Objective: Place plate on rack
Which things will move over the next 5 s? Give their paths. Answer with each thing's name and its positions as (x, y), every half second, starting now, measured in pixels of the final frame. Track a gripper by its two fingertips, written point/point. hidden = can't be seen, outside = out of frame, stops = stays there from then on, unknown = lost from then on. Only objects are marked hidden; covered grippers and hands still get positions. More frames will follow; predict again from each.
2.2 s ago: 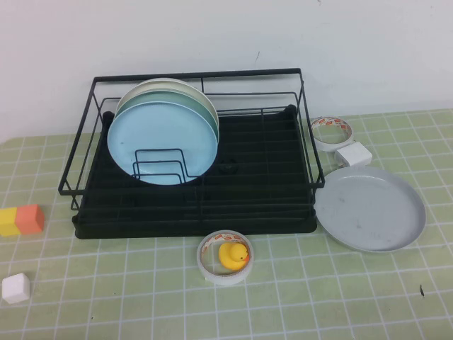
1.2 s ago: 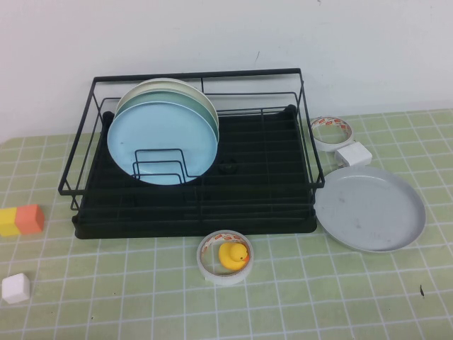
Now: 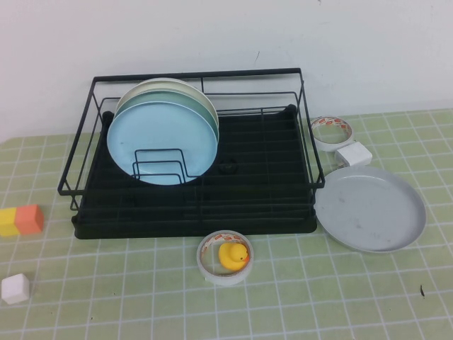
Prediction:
grey plate: (370, 209) (370, 209) (370, 209) (370, 209) (370, 209) (370, 209) (370, 210) (374, 207) (390, 156) (351, 108) (218, 160)
robot's left gripper: outside outside outside outside outside outside outside outside outside (72, 253)/(72, 253) (72, 251)/(79, 245)
robot's right gripper: outside outside outside (434, 228)/(438, 228) (442, 185)/(452, 185) (427, 201)/(438, 201) (424, 213)/(434, 213) (420, 222)/(422, 222) outside outside (285, 139)/(286, 139)

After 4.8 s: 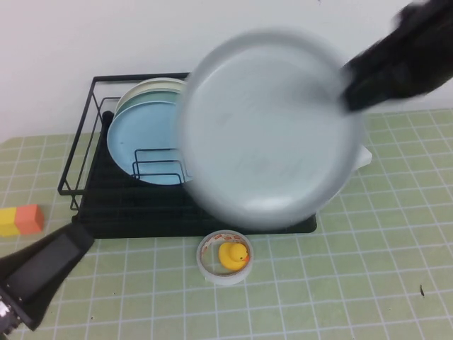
grey plate: (270, 130) (140, 205) (108, 190) (98, 186) (109, 139) (136, 120) (151, 135) (154, 152) stops
robot's left gripper: (72, 246)/(73, 246) (56, 242)/(70, 236) (43, 224)/(52, 228) (29, 214)/(41, 222) (41, 117)/(51, 126) (102, 105)/(107, 113) (125, 119)/(128, 126) (125, 118)/(140, 144) (42, 51)/(46, 53) outside (79, 227)/(79, 227)
robot's right gripper: (351, 106)/(352, 106) (235, 161)/(236, 160) (206, 141)/(207, 140) (191, 137)/(211, 110) (316, 152)/(318, 147) (372, 200)/(372, 200) (375, 193)/(375, 193) (363, 174)/(363, 174) (450, 131)/(450, 131) outside outside

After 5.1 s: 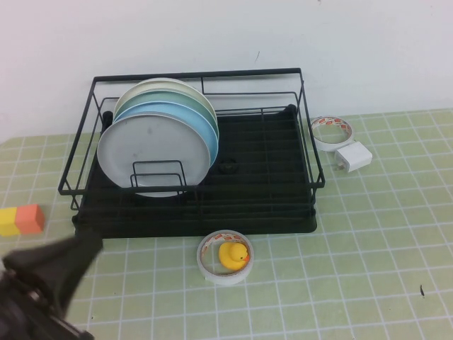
robot's left gripper: (92, 249)/(92, 249) (163, 310)/(163, 310) (2, 265)/(2, 265) (44, 264)/(44, 264) (5, 238)/(5, 238) outside outside outside outside outside outside

